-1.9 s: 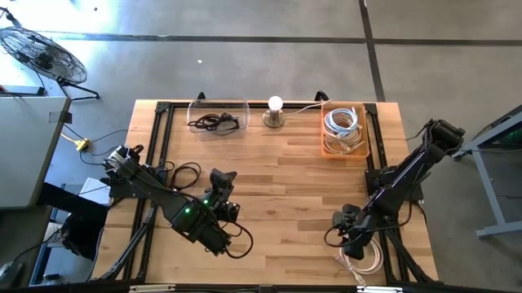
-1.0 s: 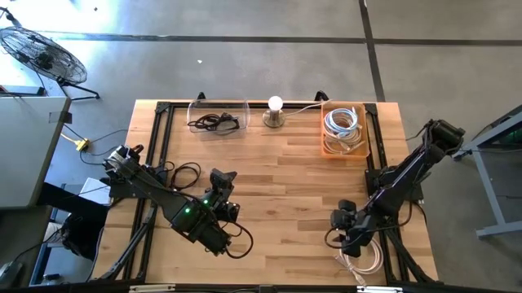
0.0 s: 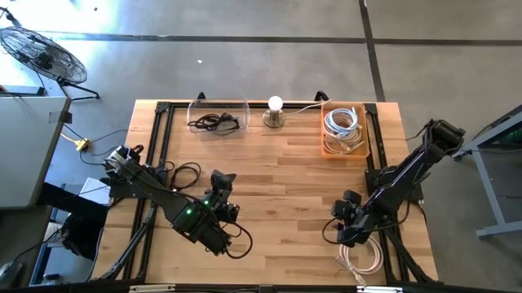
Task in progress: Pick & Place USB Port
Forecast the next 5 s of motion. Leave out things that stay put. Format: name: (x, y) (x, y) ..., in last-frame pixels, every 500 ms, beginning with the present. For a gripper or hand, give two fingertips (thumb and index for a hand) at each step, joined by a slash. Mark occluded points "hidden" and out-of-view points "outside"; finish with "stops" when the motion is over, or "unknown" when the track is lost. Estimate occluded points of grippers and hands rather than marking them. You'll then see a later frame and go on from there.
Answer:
robot's right gripper: (333, 227)/(335, 217) (330, 247)/(328, 236) (320, 234)/(321, 225) (317, 238)/(316, 227) (315, 237)/(315, 226) (319, 236)/(320, 224) (346, 241)/(345, 228) (351, 248)/(348, 234) (357, 251)/(355, 237) (357, 242)/(356, 228) (355, 244)/(354, 231)

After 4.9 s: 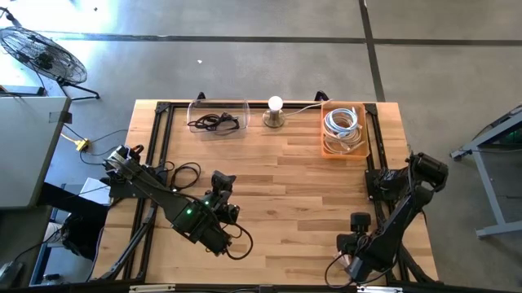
white coiled cable: (360, 256) (357, 258) (354, 259) (352, 260) (341, 247) (325, 204) (333, 153) (340, 132) stops
robot's left gripper: (236, 176)/(232, 189) (236, 177)/(232, 189) (236, 177)/(232, 189) (236, 177)/(232, 190) (236, 176)/(232, 189) (236, 175)/(233, 188) (236, 177)/(232, 190) (236, 177)/(232, 190) (235, 179)/(231, 192) (235, 178)/(231, 191) (218, 194)/(213, 210)
robot's right gripper: (356, 244)/(355, 230) (357, 247)/(357, 234) (355, 245)/(356, 236) (353, 240)/(353, 238) (348, 232)/(348, 230) (326, 183)/(327, 181) (341, 135)/(343, 134) (352, 124)/(354, 123) (351, 123)/(357, 118) (360, 113)/(371, 105) (325, 138)/(334, 128)

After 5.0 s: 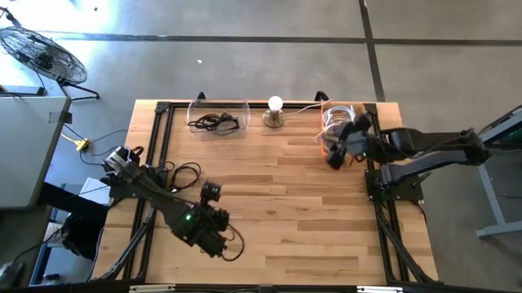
black coiled cable: (184, 177) (184, 177) (184, 177) (184, 177) (184, 177) (188, 177) (192, 175) (200, 153) (211, 124) (218, 111) (226, 111)
robot's left gripper: (218, 194)/(213, 210) (193, 194)/(188, 208) (190, 181)/(186, 191) (192, 182)/(190, 188) (188, 183)/(187, 189) (187, 184)/(187, 185) (197, 184)/(197, 185) (208, 158)/(208, 158) (223, 121)/(223, 121) (231, 112)/(231, 113) (228, 107)/(230, 110)
robot's right gripper: (325, 138)/(334, 128) (306, 176)/(309, 163) (304, 184)/(306, 171) (304, 190)/(305, 177) (304, 190)/(305, 178) (305, 195)/(306, 182) (306, 195)/(307, 182) (306, 192)/(307, 179) (306, 190)/(307, 177) (304, 187)/(305, 174) (303, 184)/(304, 171)

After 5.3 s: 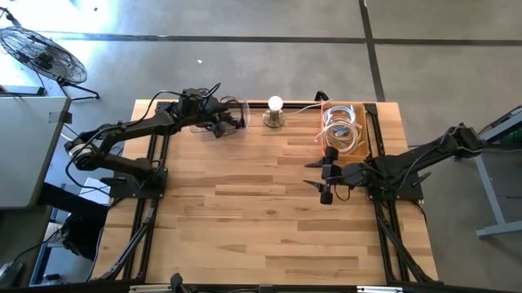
robot's left gripper: (229, 110)/(231, 113) (229, 109)/(230, 114) (191, 116)/(193, 122) (188, 139)/(189, 144) (200, 145)/(201, 150) (204, 150)/(205, 155) (203, 146)/(205, 151) (206, 156)/(207, 161) stops
robot's right gripper: (303, 181)/(304, 168) (303, 173)/(304, 160) (326, 161)/(327, 148) (325, 164)/(325, 152) (324, 161)/(325, 149) (323, 159)/(326, 148) (325, 149)/(330, 139) (324, 152)/(329, 141) (325, 151)/(328, 142) (324, 154)/(327, 145) (324, 156)/(325, 150)

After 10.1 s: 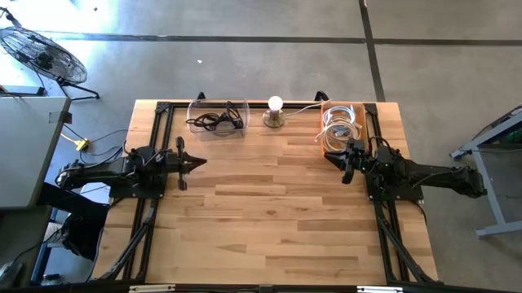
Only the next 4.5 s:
human hand: outside outside outside (0, 287)/(8, 279) (0, 281)/(7, 273) (0, 277)/(8, 269) stops

